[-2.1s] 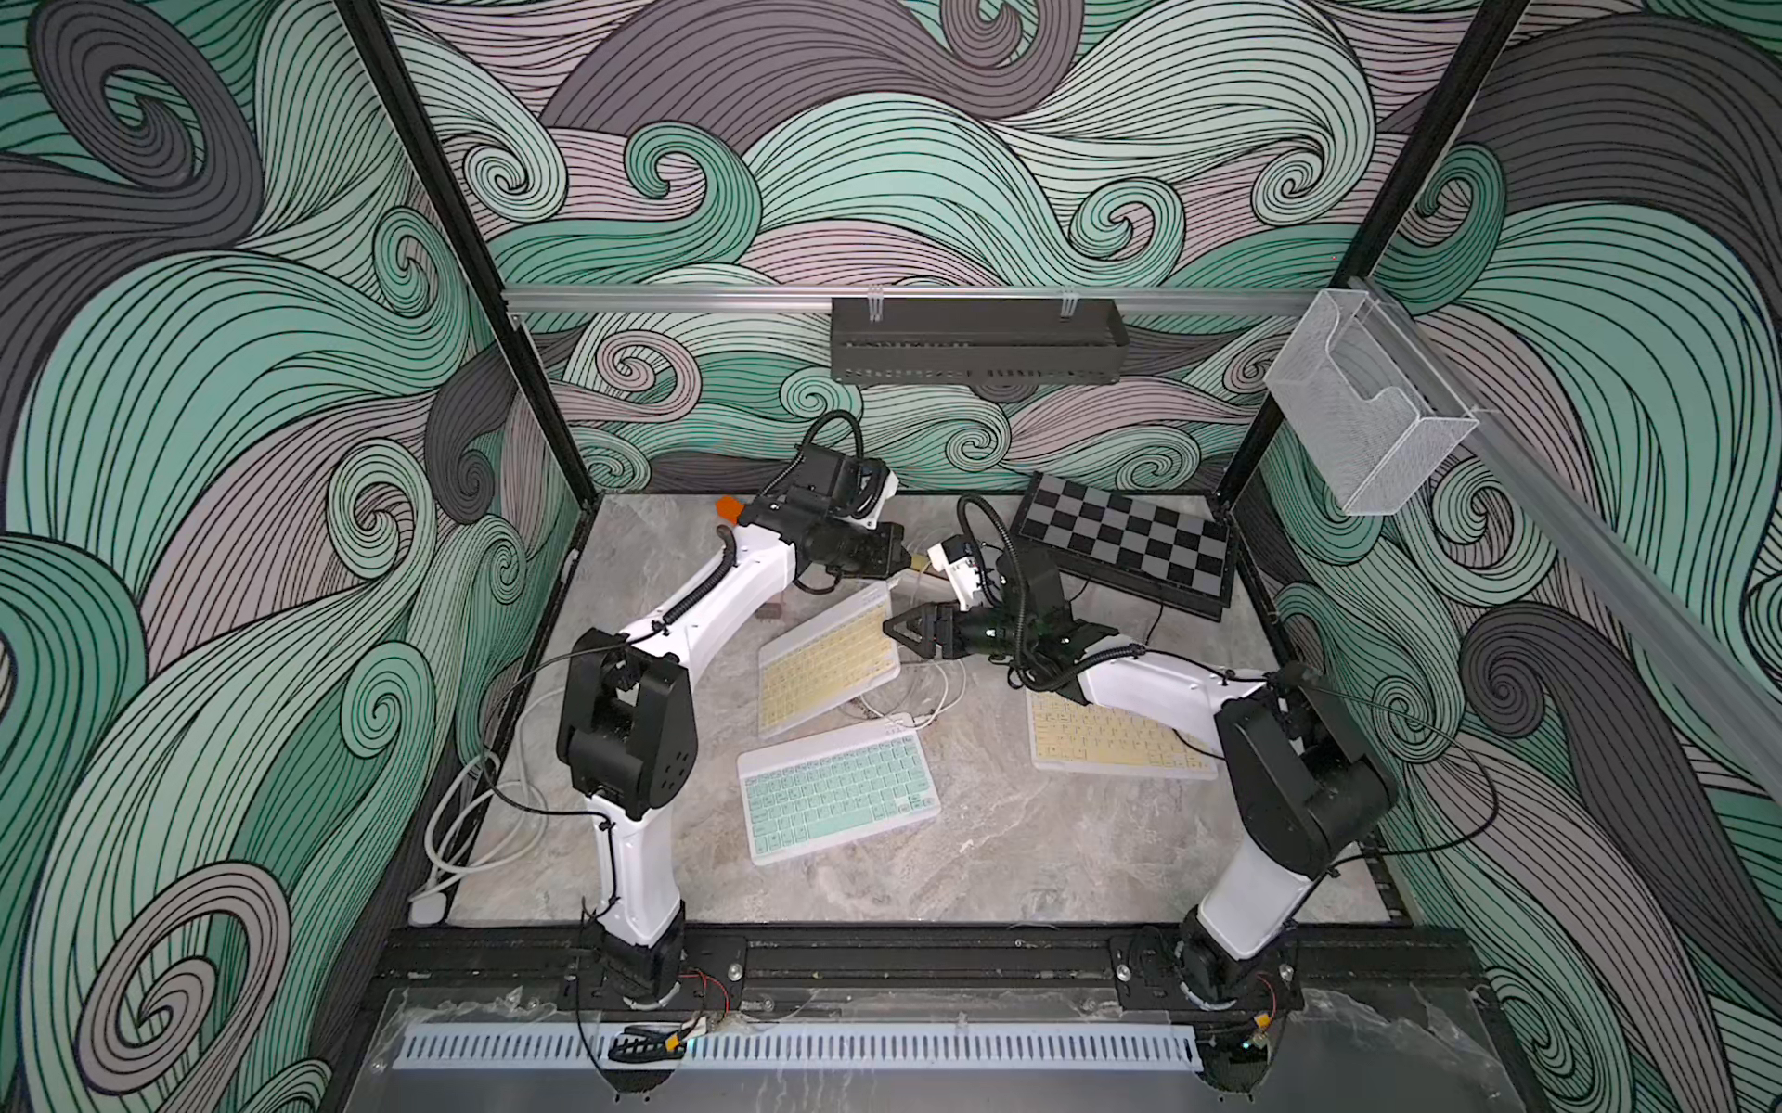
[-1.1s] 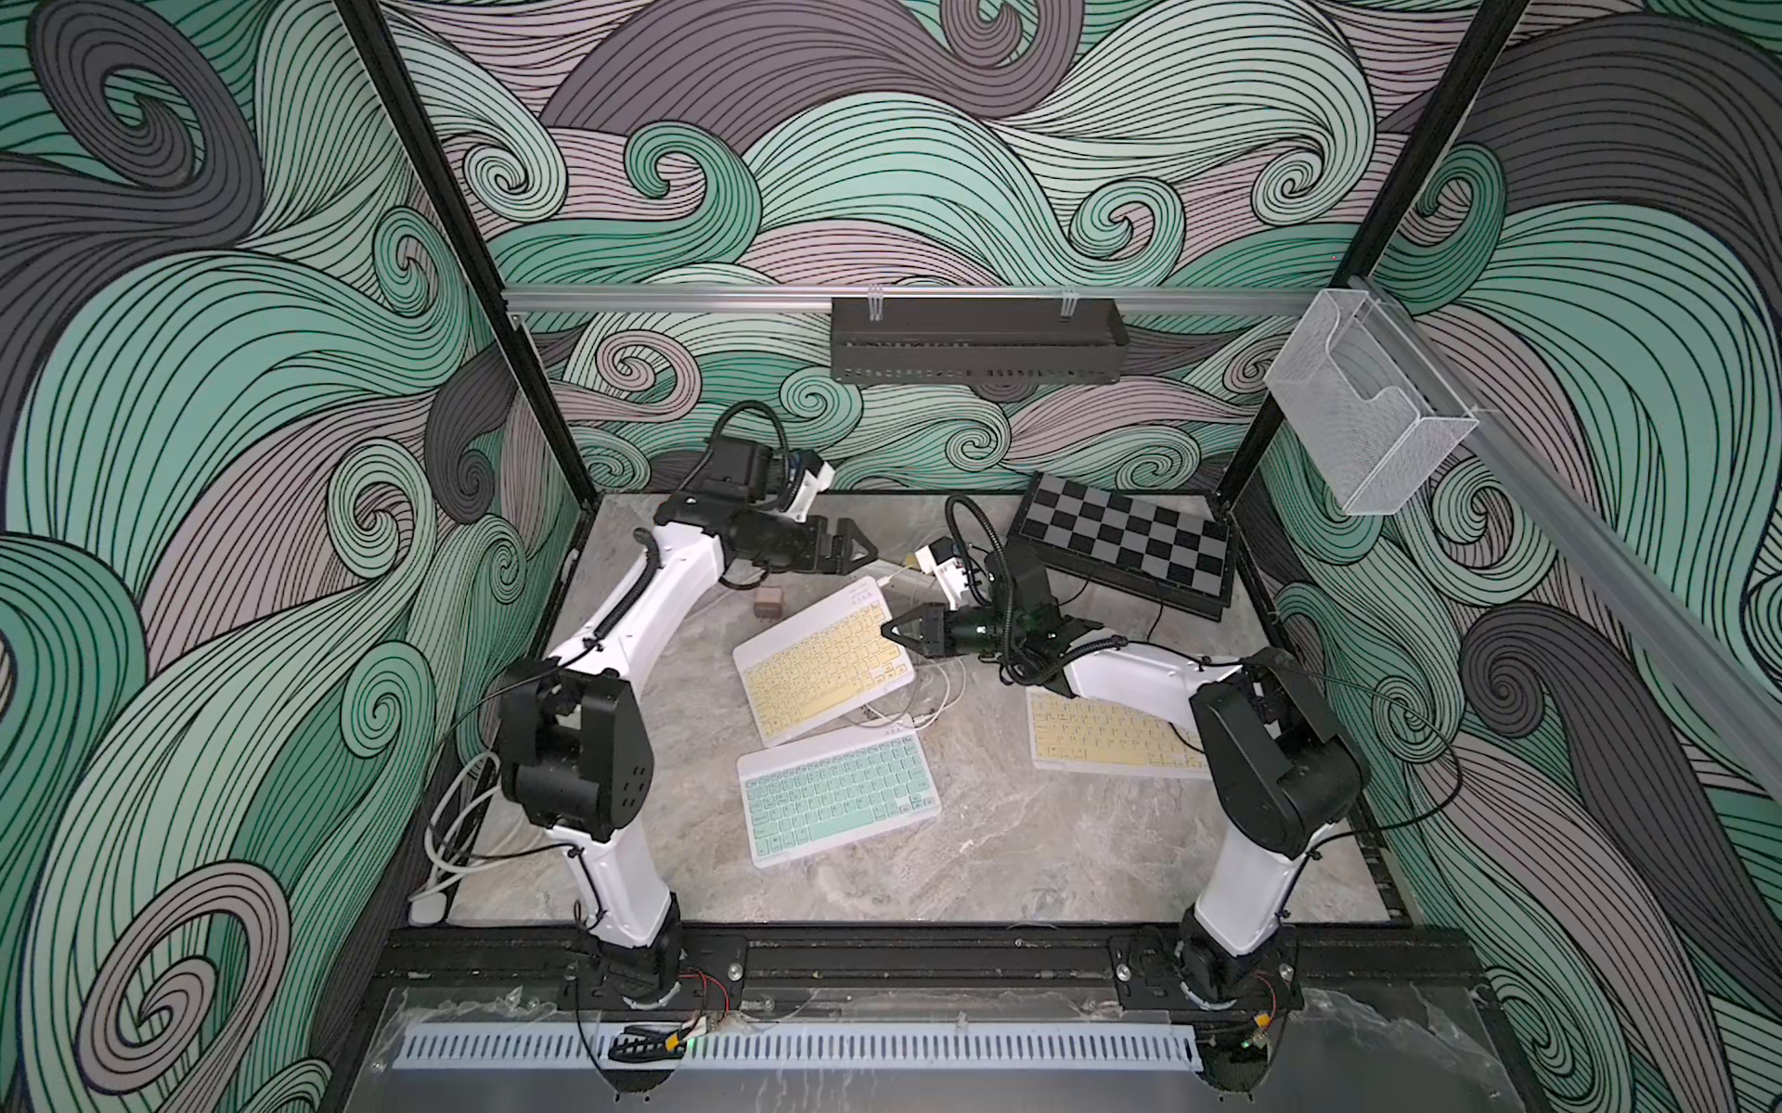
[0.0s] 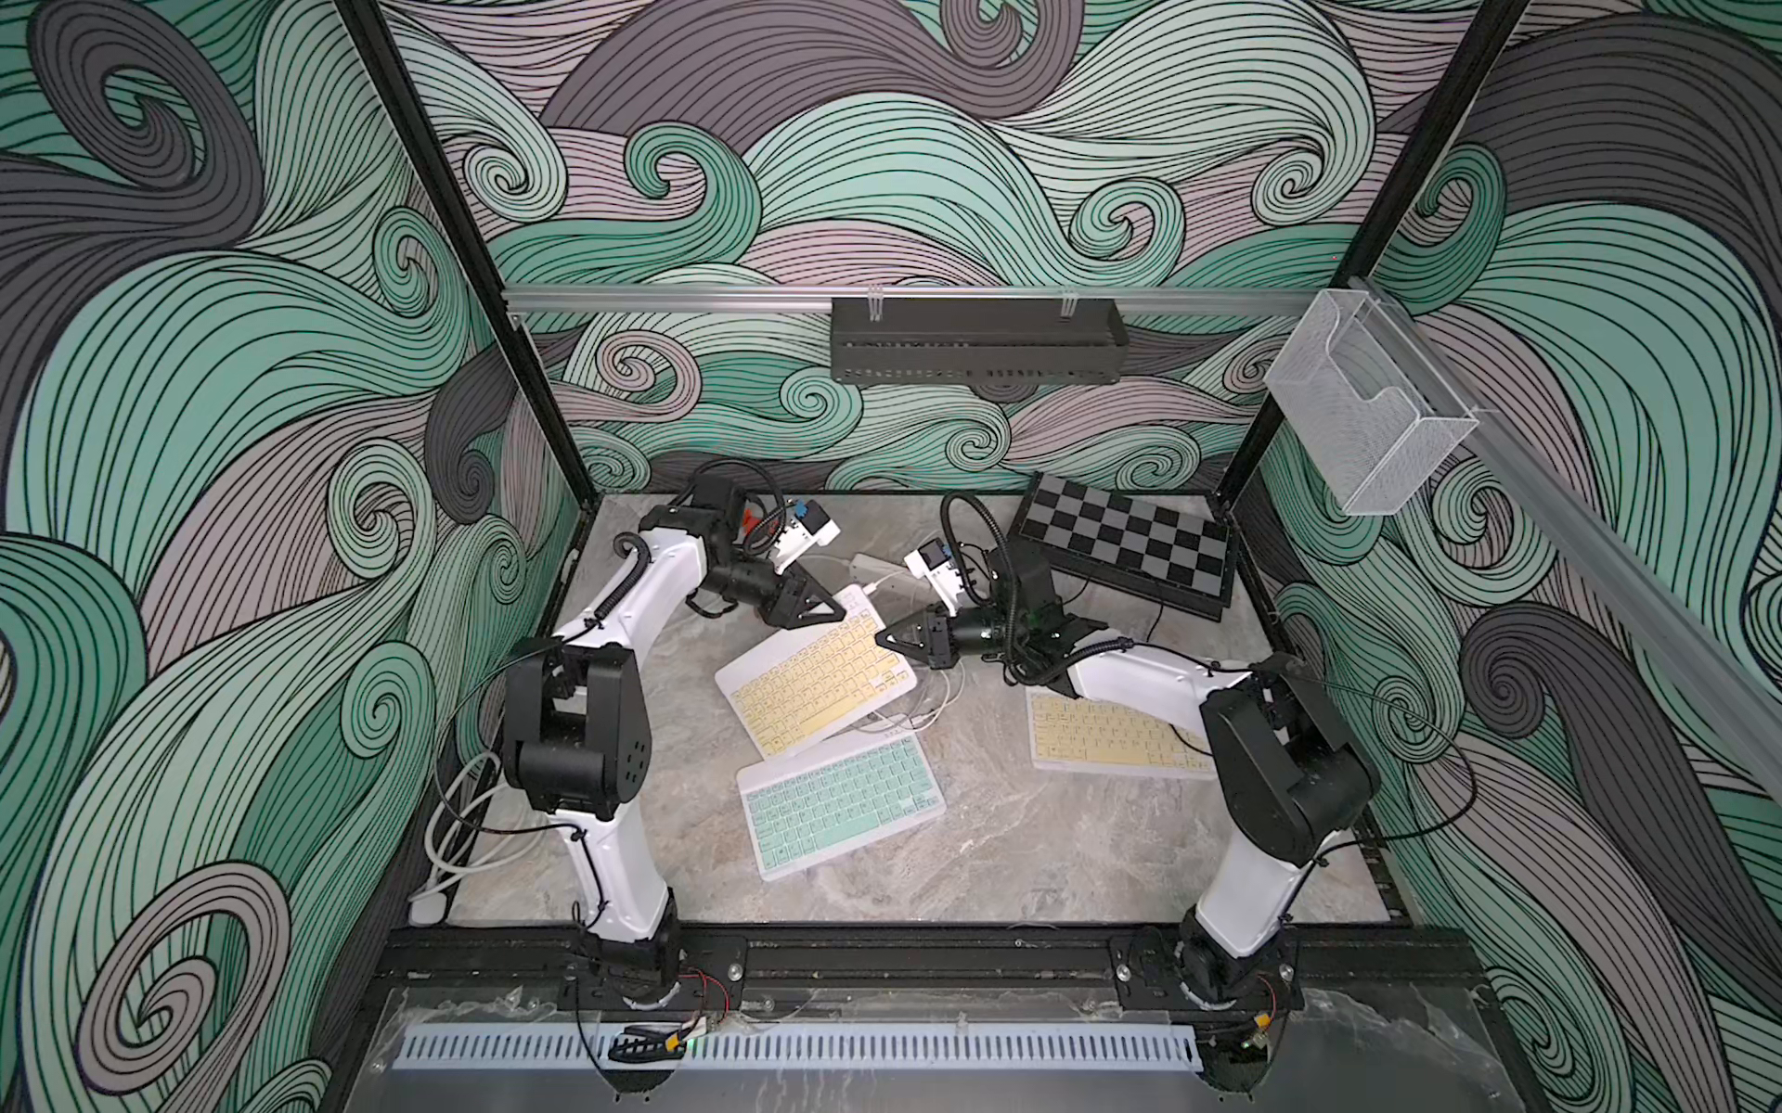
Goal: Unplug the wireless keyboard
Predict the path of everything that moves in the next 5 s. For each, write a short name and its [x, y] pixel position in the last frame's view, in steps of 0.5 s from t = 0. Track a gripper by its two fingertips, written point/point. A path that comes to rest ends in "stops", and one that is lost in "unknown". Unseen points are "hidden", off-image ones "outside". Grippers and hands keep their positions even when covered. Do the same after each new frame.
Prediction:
yellow-keyed white keyboard: [816, 673] [816, 684] [838, 676] [863, 677] [863, 679] [855, 679] [850, 676] [852, 676] [847, 678] [829, 692] [785, 690]
thin white charging cable: [835, 559] [835, 559] [849, 554] [863, 554] [863, 554] [863, 554] [863, 554] [863, 554] [868, 556] [904, 572] [922, 558]
left gripper: [846, 609]/[838, 618] [844, 604]/[838, 615] [852, 593]/[849, 607] [874, 593]/[869, 604] [874, 595]/[869, 606] [869, 598]/[864, 609] [864, 596]/[858, 607] [866, 595]/[860, 607] [864, 597]/[858, 608] [850, 604]/[845, 616] [808, 598]/[802, 610]
right gripper: [874, 634]/[883, 648] [883, 632]/[888, 646] [897, 565]/[913, 587] [898, 564]/[913, 584] [894, 560]/[911, 582] [886, 562]/[903, 582] [883, 559]/[902, 579] [887, 560]/[902, 578] [899, 557]/[909, 571] [937, 519]/[941, 535] [973, 481]/[974, 495]

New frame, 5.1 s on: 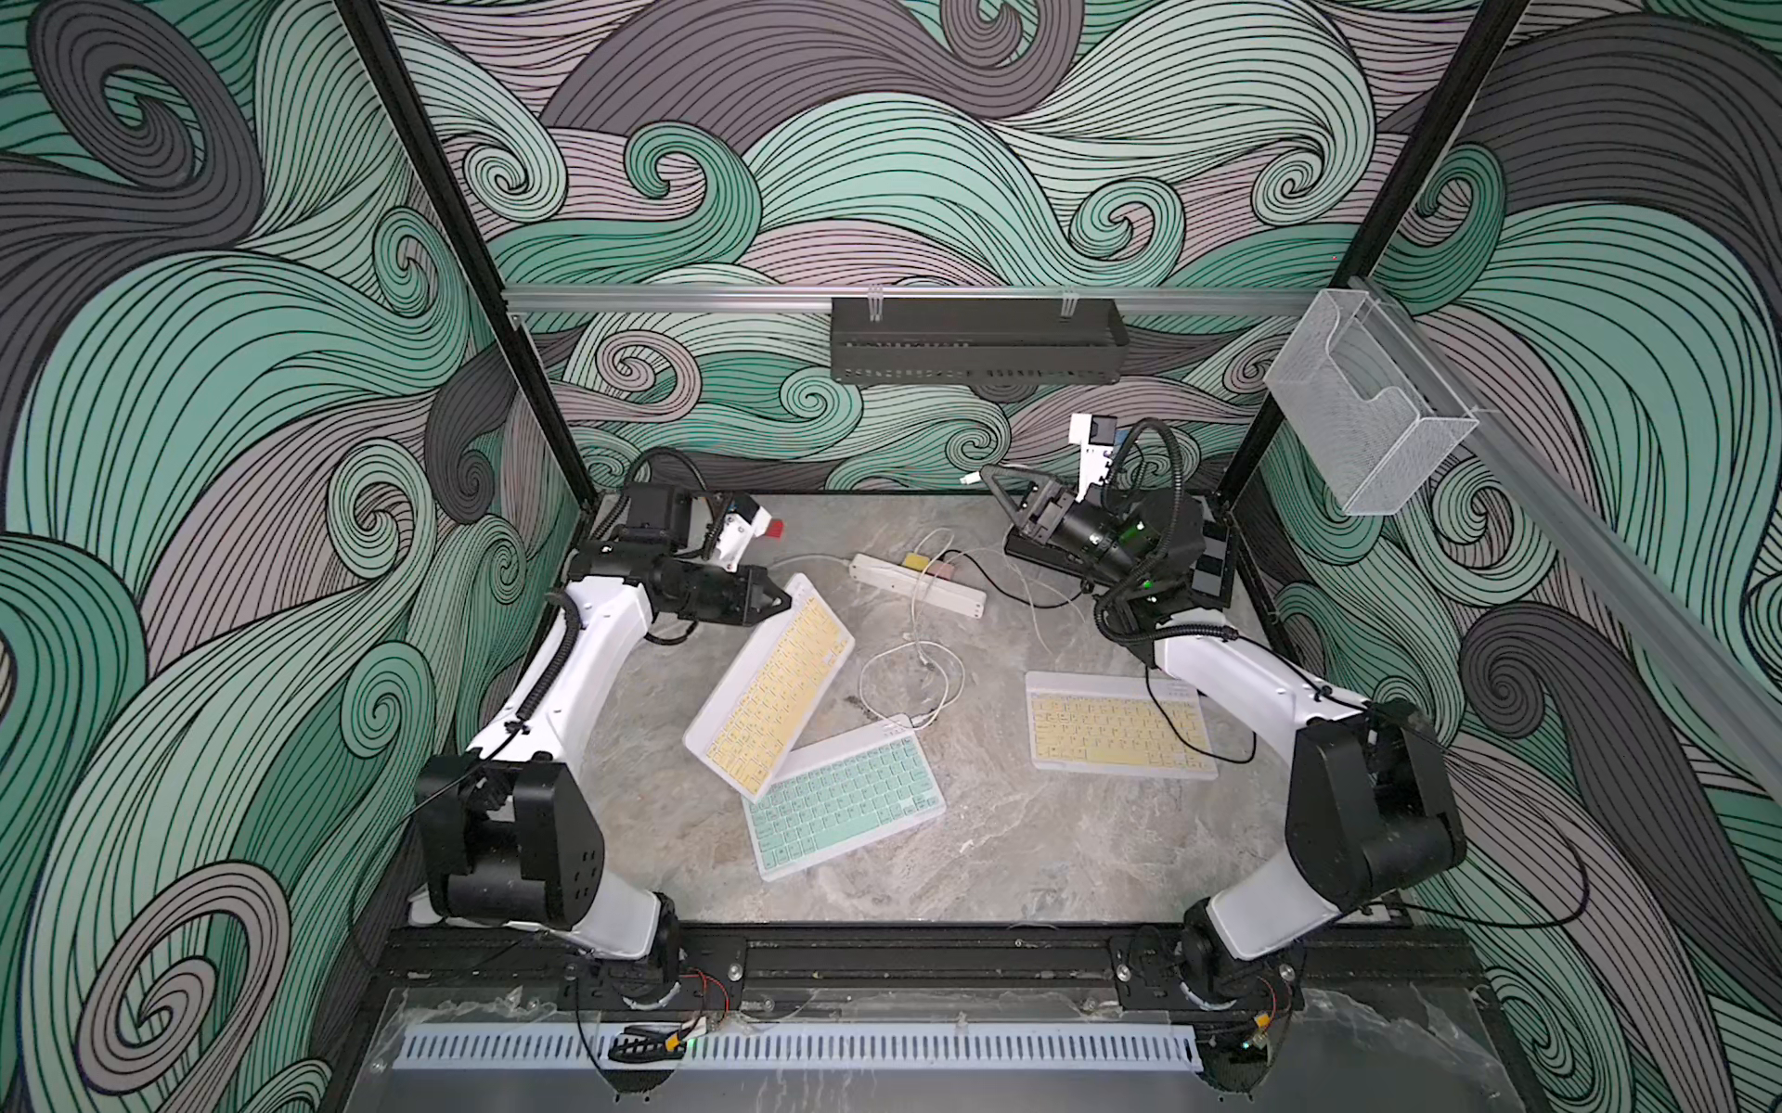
yellow-keyed white keyboard: [771, 687] [693, 672] [690, 687] stops
thin white charging cable: [925, 551] [910, 572] [905, 585] [905, 592] [905, 593] [908, 569] [908, 565] [891, 541] [835, 505] [774, 516] [717, 553]
left gripper: [794, 595]/[788, 607] [691, 587]/[687, 600] [675, 600]/[668, 612] [733, 575]/[721, 590] [876, 586]/[868, 600] [936, 597]/[920, 622] [923, 565]/[912, 588] [888, 524]/[882, 539] [785, 438]/[777, 457] [734, 447]/[727, 468] [702, 520]/[700, 545]
right gripper: [983, 470]/[983, 484] [928, 509]/[929, 523] [894, 537]/[897, 550] [873, 562]/[875, 573] [869, 562]/[871, 573] [880, 526]/[881, 539] [882, 524]/[884, 538] [893, 531]/[903, 553] [917, 559]/[919, 574] [933, 583]/[935, 594] [947, 602]/[950, 614]

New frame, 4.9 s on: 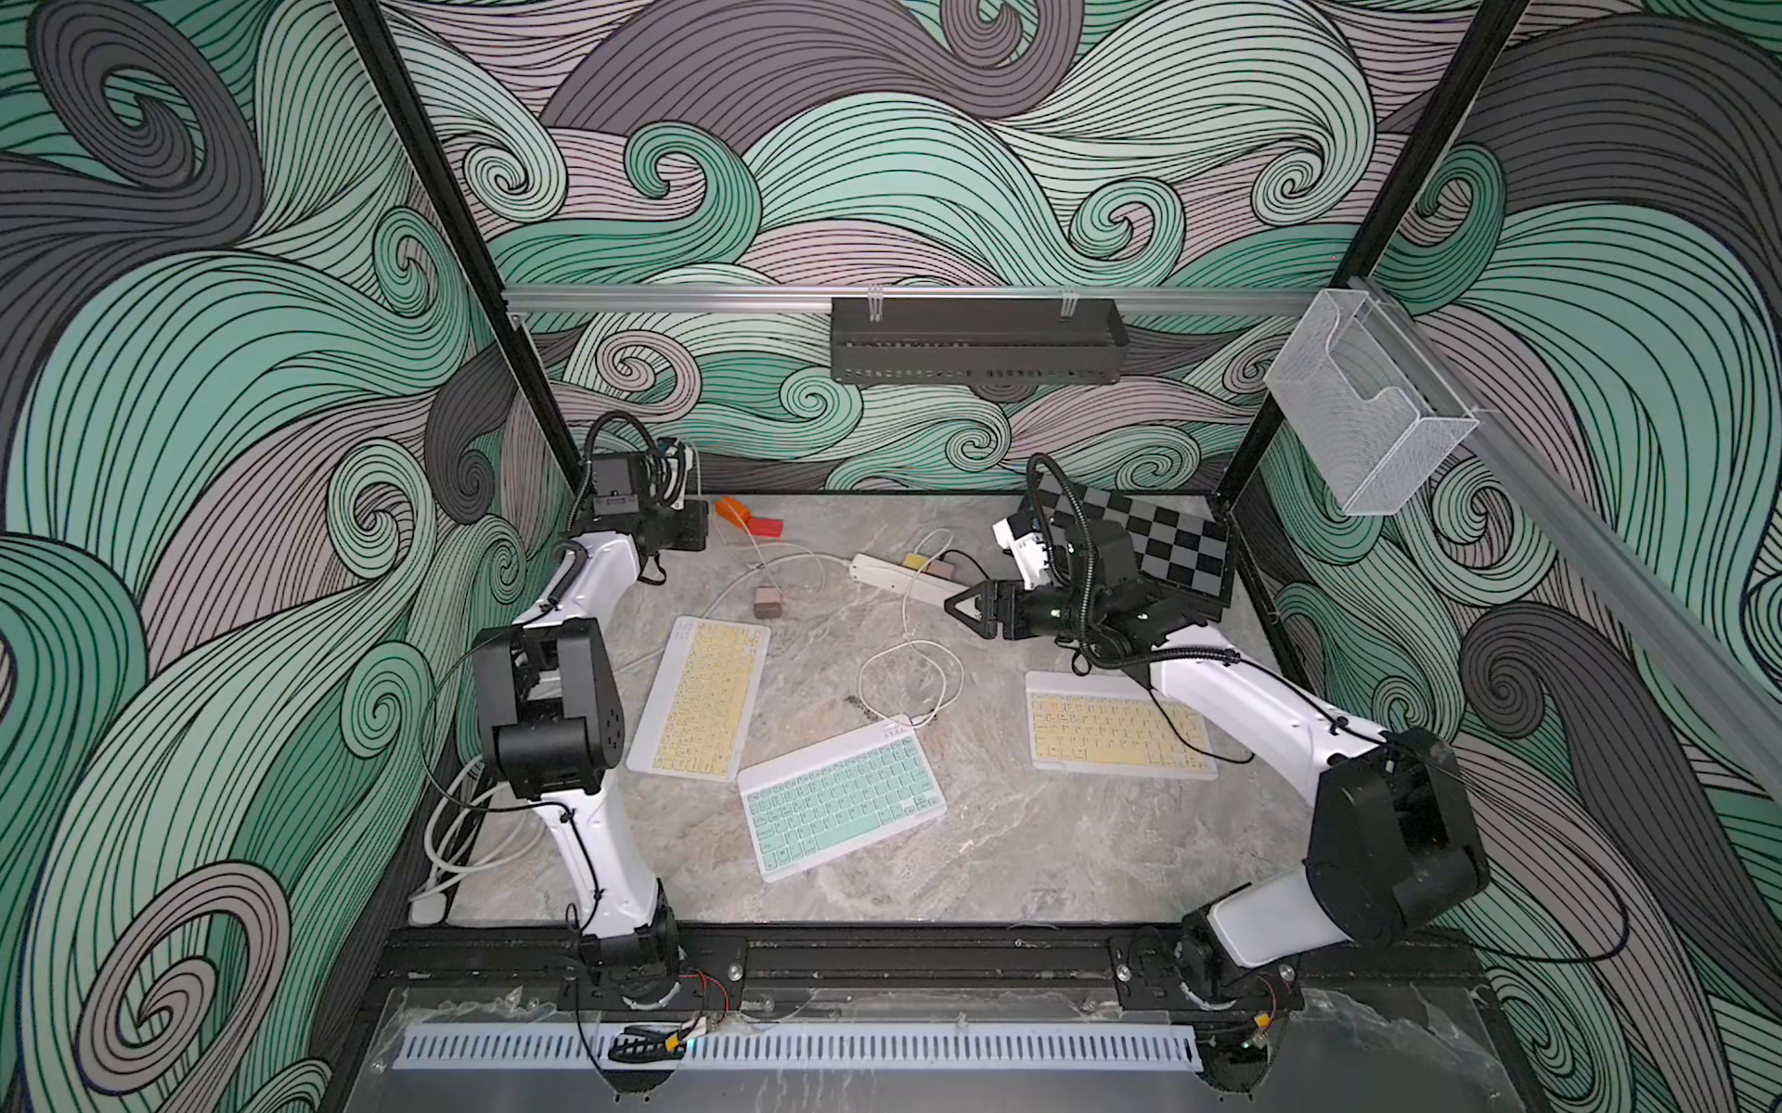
white power strip: [919, 584] [919, 584] [919, 584] [919, 584] [919, 584] [919, 584] [919, 584] [919, 584] [921, 587] [917, 603] [907, 629]
yellow charger: [916, 562] [916, 562] [916, 562] [916, 562] [916, 562] [916, 562] [916, 562] [916, 562] [916, 562] [918, 578] [912, 599]
pink charger: [941, 570] [941, 570] [941, 570] [941, 570] [941, 570] [941, 570] [941, 570] [941, 570] [941, 570] [939, 590] [929, 620]
thin white charging cable: [718, 545] [711, 579] [703, 596] [697, 608] [686, 631] [685, 634] hidden hidden [685, 634] hidden hidden
left gripper: [707, 512]/[704, 537] [684, 549]/[681, 571] [665, 568]/[660, 590] [663, 582]/[660, 607] [653, 596]/[650, 621] [807, 556]/[802, 576] [855, 531]/[852, 554] [902, 537]/[880, 565] [897, 546]/[868, 572] [894, 562]/[868, 582] [887, 572]/[864, 593]

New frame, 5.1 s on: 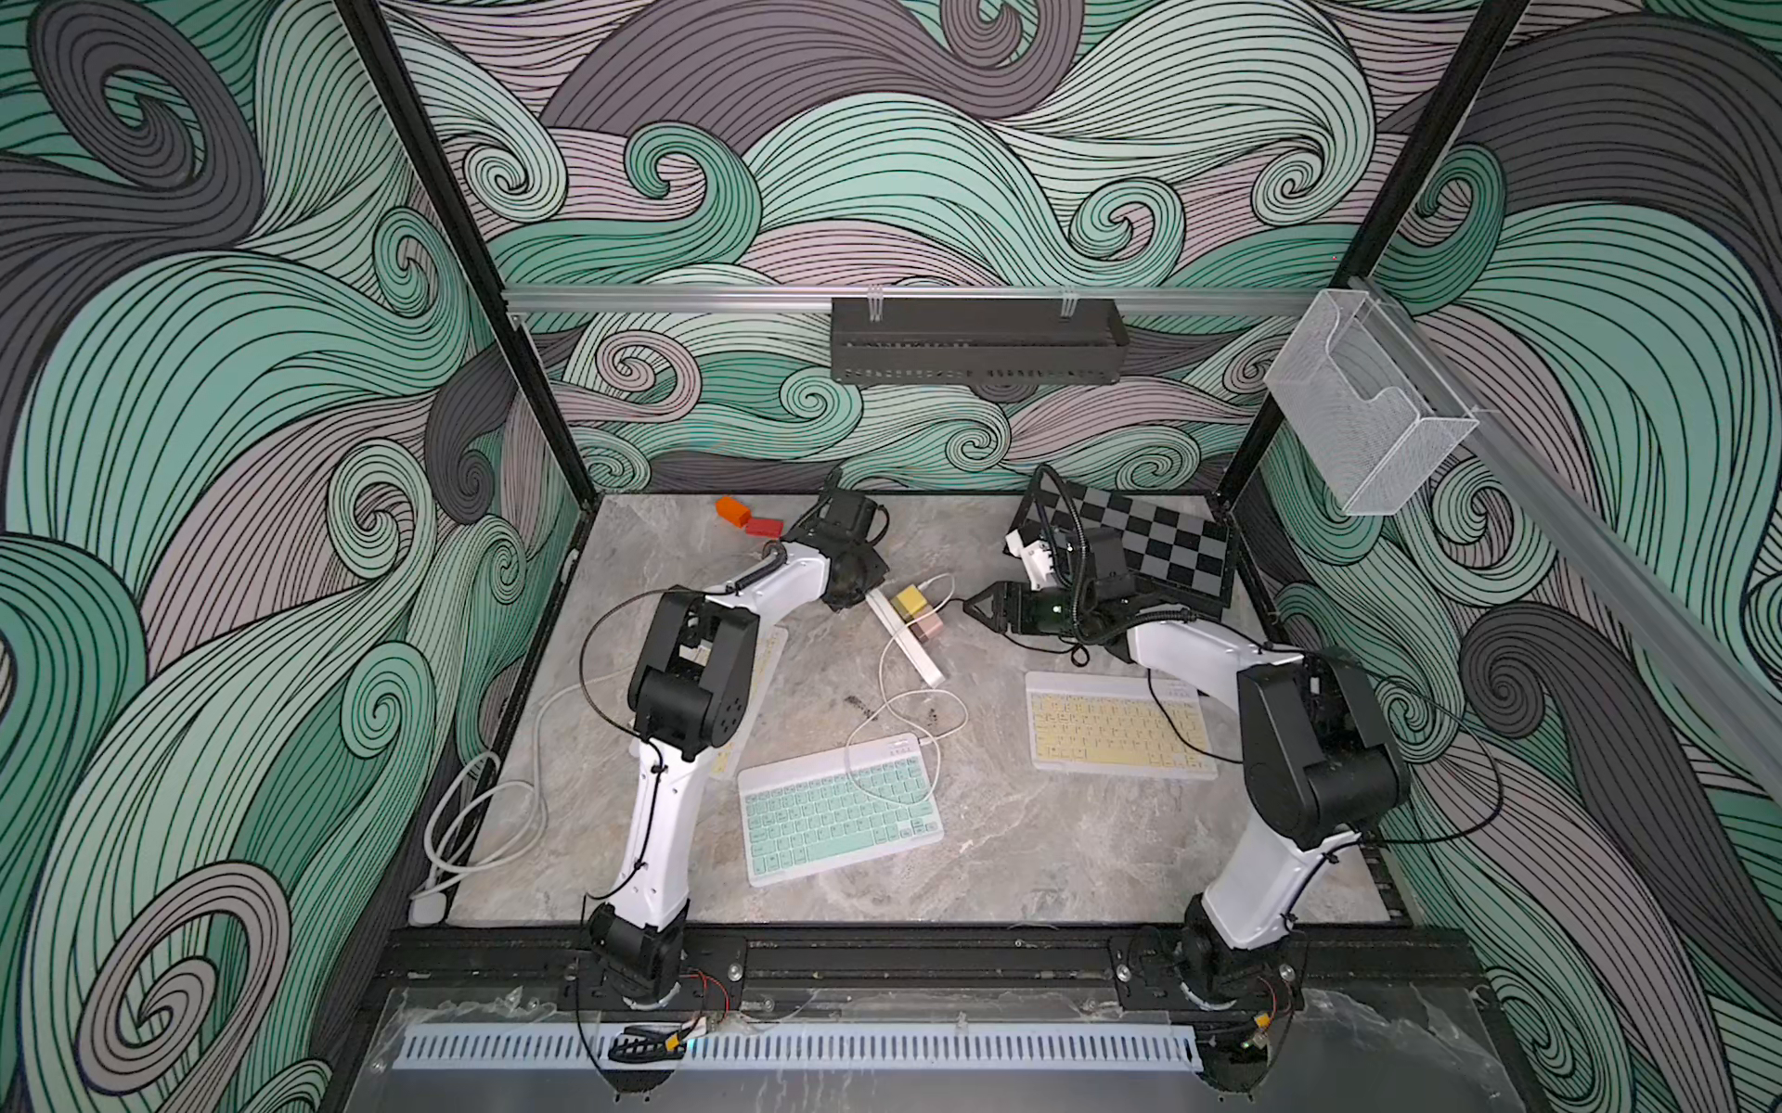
white power strip: [905, 634] [909, 602] [913, 569] [910, 570] [908, 572] [903, 582] [907, 585] [915, 577] [904, 575] [868, 571] [871, 585]
yellow charger: [910, 604] [918, 573] [926, 543] [922, 547] [919, 546] [915, 556] [919, 558] [929, 552] [949, 537] [981, 508] [971, 520]
pink charger: [927, 626] [934, 600] [940, 573] [937, 576] [933, 577] [928, 586] [932, 589] [940, 582] [929, 578] [893, 569] [895, 579]
white USB cable: [910, 710] [913, 707] [916, 704] [916, 704] [916, 704] [916, 704] [918, 702] [921, 699] [928, 692] stops
left gripper: [885, 573]/[863, 595] [889, 539]/[873, 564] [893, 505]/[883, 532] [894, 506]/[885, 534] [892, 508]/[884, 535] [887, 517]/[881, 546] [889, 519]/[881, 550] [893, 513]/[882, 543] [878, 514]/[868, 544] [838, 520]/[832, 548] [839, 535]/[834, 563]
right gripper: [961, 601]/[966, 615] [947, 568]/[954, 587] [933, 535]/[941, 559] [919, 540]/[930, 562] [916, 541]/[926, 562] [915, 550]/[925, 568] [919, 552]/[929, 570] [929, 546]/[935, 565] [951, 530]/[954, 550] [984, 499]/[987, 519] [973, 515]/[976, 534]

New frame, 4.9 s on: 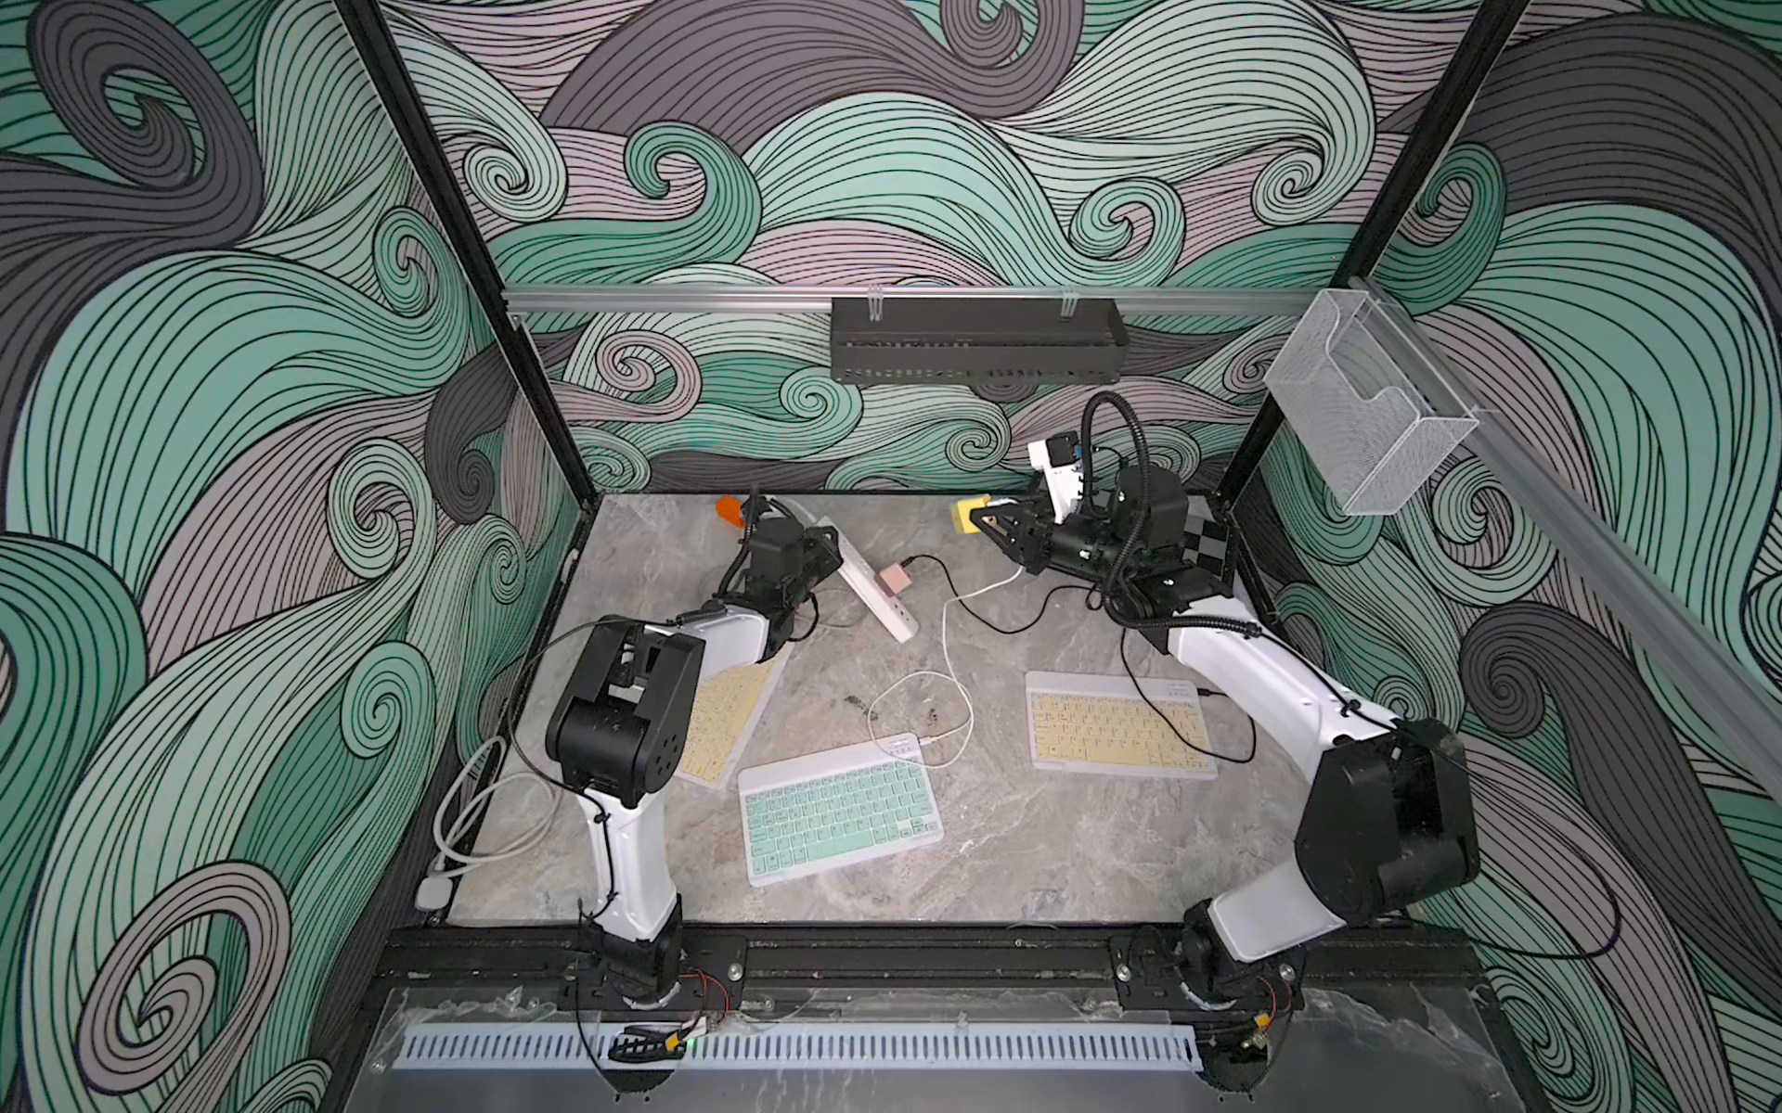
yellow charger: [972, 515] [966, 543] [966, 548] [951, 554] [936, 559] [922, 565] [913, 564] [910, 562] [909, 560] [905, 565] [905, 579]
left gripper: [838, 534]/[833, 562] [844, 537]/[838, 565] [835, 520]/[841, 551] [860, 538]/[858, 569] [884, 556]/[874, 586] [908, 573]/[891, 604] [913, 571]/[899, 597] [913, 562]/[908, 582] [911, 562]/[906, 579] [902, 564]/[899, 581] [900, 574]/[897, 591]
right gripper: [975, 509]/[977, 529] [969, 537]/[972, 554] [969, 543]/[972, 559] [954, 547]/[957, 564] [939, 552]/[942, 569] [925, 556]/[927, 573] [918, 556]/[921, 573] [916, 554]/[919, 570] [921, 552]/[924, 570] [942, 560]/[943, 585] [946, 576]/[937, 603]

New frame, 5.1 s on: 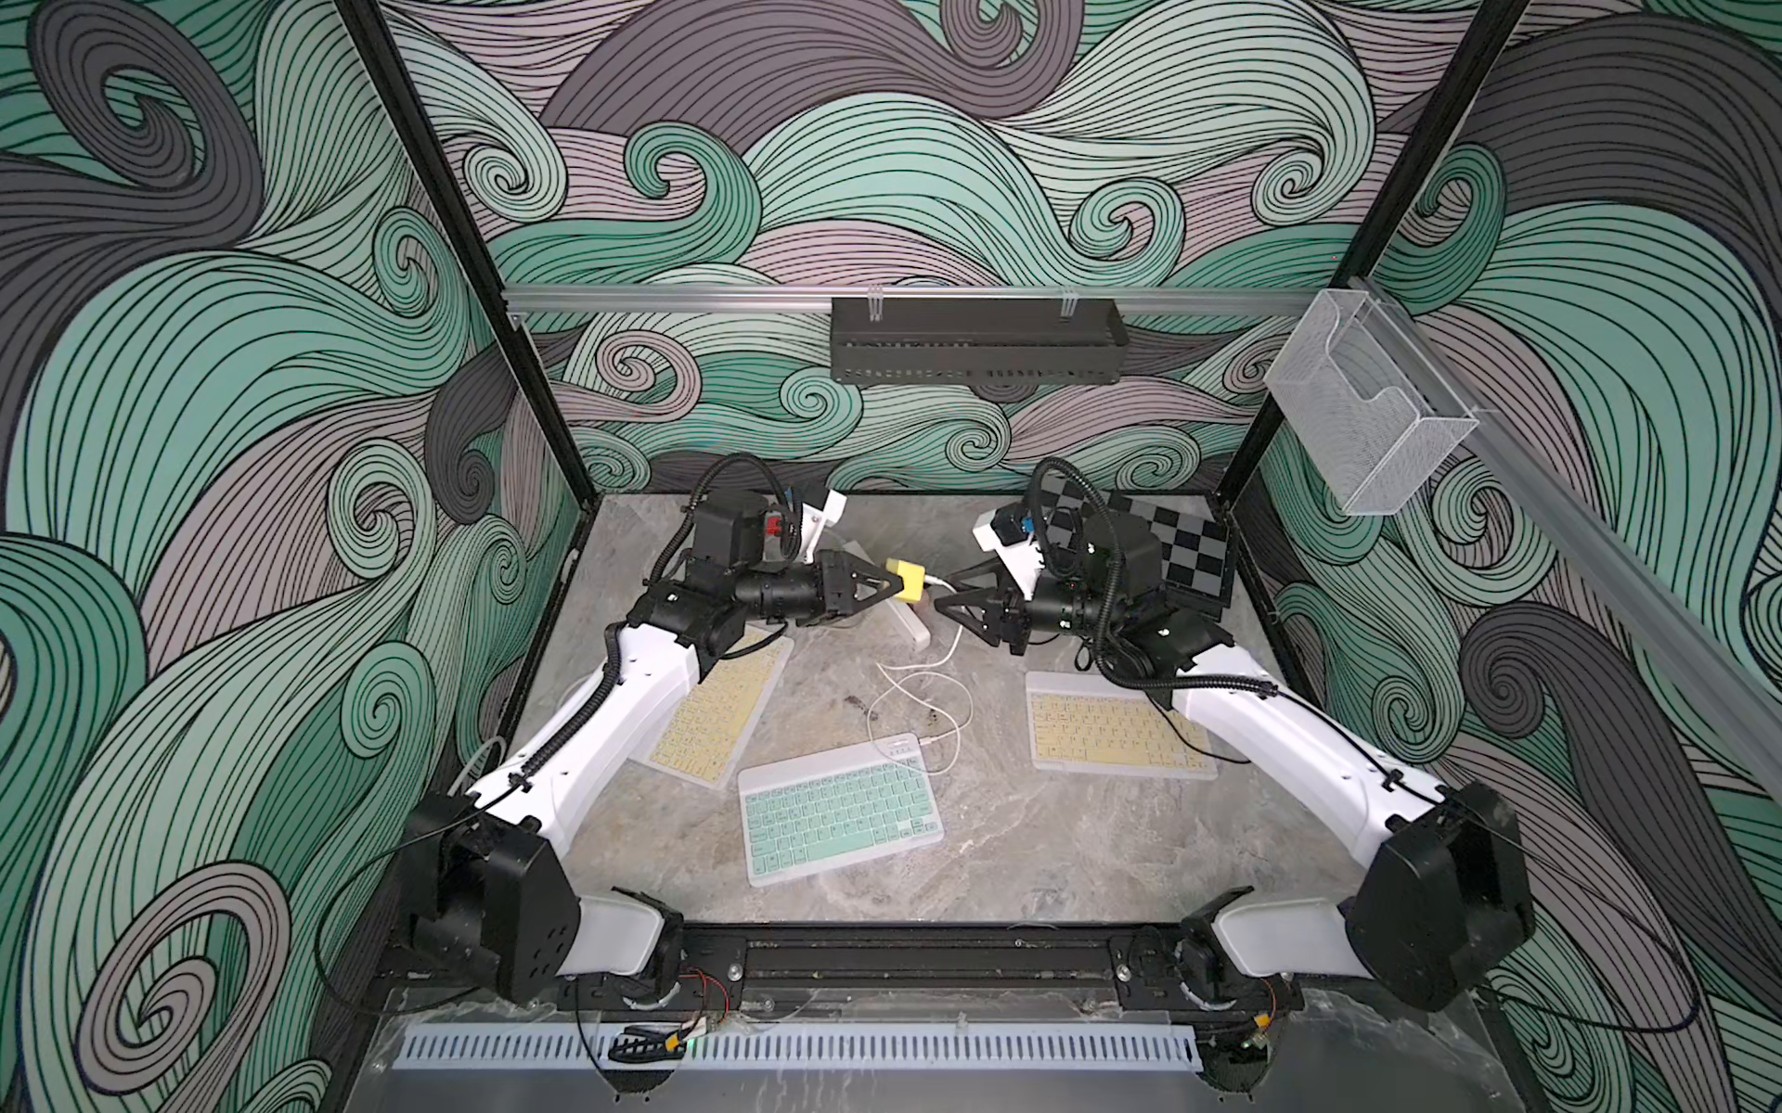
yellow charger: [905, 582] [903, 590] [904, 594] [905, 595] [905, 591] [905, 586] [887, 569] [869, 570] [861, 623] [865, 665] [876, 653]
left gripper: [899, 576]/[897, 593] [900, 585]/[898, 602] [901, 589]/[898, 604] [900, 588]/[898, 604] [899, 584]/[897, 600] [899, 580]/[897, 594] [886, 563]/[881, 577] [868, 563]/[864, 580] [865, 612]/[858, 628] [873, 655]/[860, 669] [881, 644]/[869, 659]
right gripper: [947, 579]/[936, 607] [928, 579]/[927, 602] [926, 582]/[925, 603] [925, 588]/[923, 606] [925, 587]/[922, 603] [925, 582]/[922, 597] [929, 579]/[930, 593] [943, 574]/[948, 589] [972, 563]/[983, 586] [1007, 554]/[1019, 582] [1001, 556]/[1017, 587]

